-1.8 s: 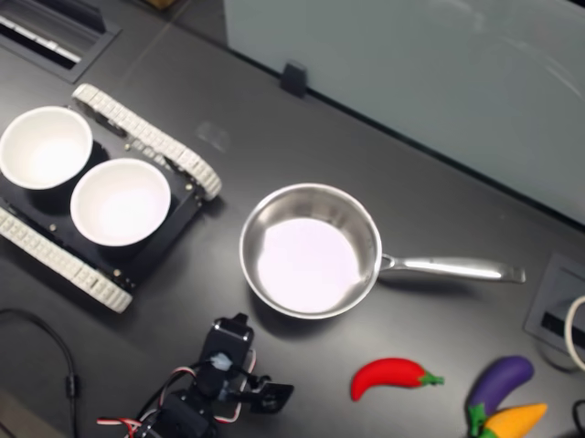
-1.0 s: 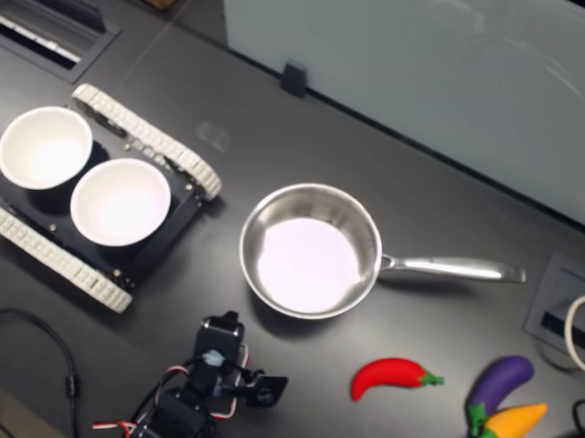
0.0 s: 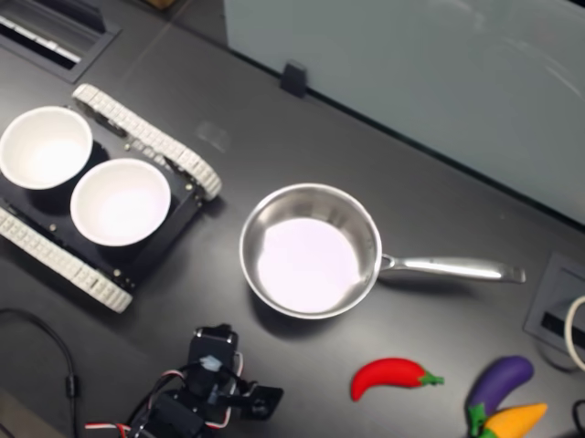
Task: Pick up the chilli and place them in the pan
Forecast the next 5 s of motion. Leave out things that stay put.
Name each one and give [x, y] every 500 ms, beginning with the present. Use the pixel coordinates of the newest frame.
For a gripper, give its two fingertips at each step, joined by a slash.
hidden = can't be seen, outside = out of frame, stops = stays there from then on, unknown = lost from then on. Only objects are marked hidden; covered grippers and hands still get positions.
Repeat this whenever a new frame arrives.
black robot gripper: [226, 325]/[223, 331] [243, 328]/[239, 335] [273, 330]/[267, 337] [308, 335]/[300, 342] [354, 350]/[345, 357] [398, 366]/[388, 376] [430, 370]/[418, 389] [422, 365]/[413, 395] [415, 361]/[408, 401] [406, 357]/[402, 400] [397, 355]/[397, 397]

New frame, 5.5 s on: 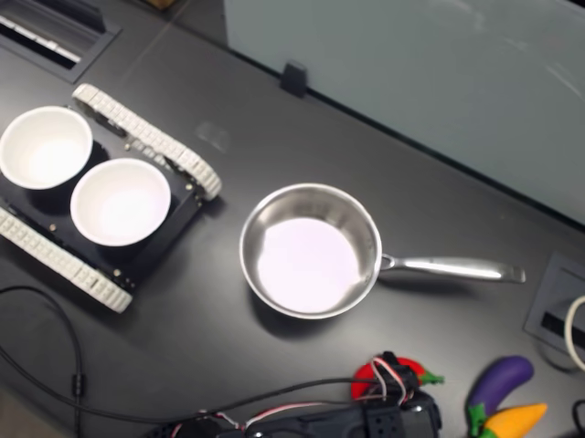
red chilli pepper: [392, 375] [395, 378] [404, 382] [412, 386] [442, 396] [461, 391] [452, 357] [422, 304] [374, 262] [339, 248] [321, 244]
black robot gripper: [388, 352]/[391, 394] [391, 360]/[392, 389] [401, 365]/[400, 391] [411, 369]/[408, 394] [448, 381]/[436, 402] [470, 379]/[454, 398] [465, 343]/[448, 362] [430, 288]/[416, 308] [377, 245]/[367, 266] [339, 231]/[332, 253] [321, 225]/[315, 250]

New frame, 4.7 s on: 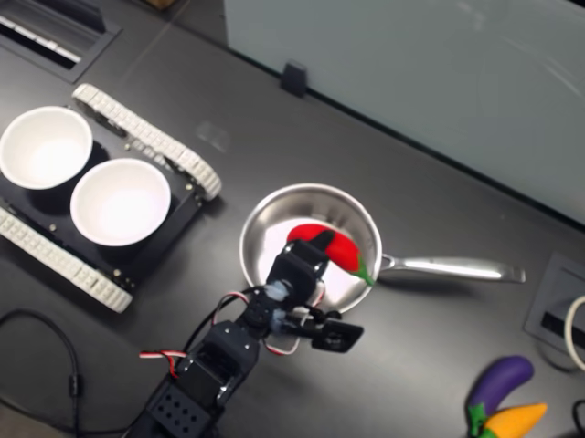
red chilli pepper: [331, 248] [314, 241] [305, 243] [307, 257] [308, 264] stops
black robot gripper: [331, 231]/[324, 254] [315, 221]/[309, 247] [303, 208]/[296, 245] [297, 196]/[289, 249] [294, 200]/[283, 250] [283, 230]/[275, 252] [263, 256]/[257, 273] [251, 278]/[246, 289] [249, 292]/[245, 301] [246, 302]/[243, 310] [245, 304]/[242, 311]

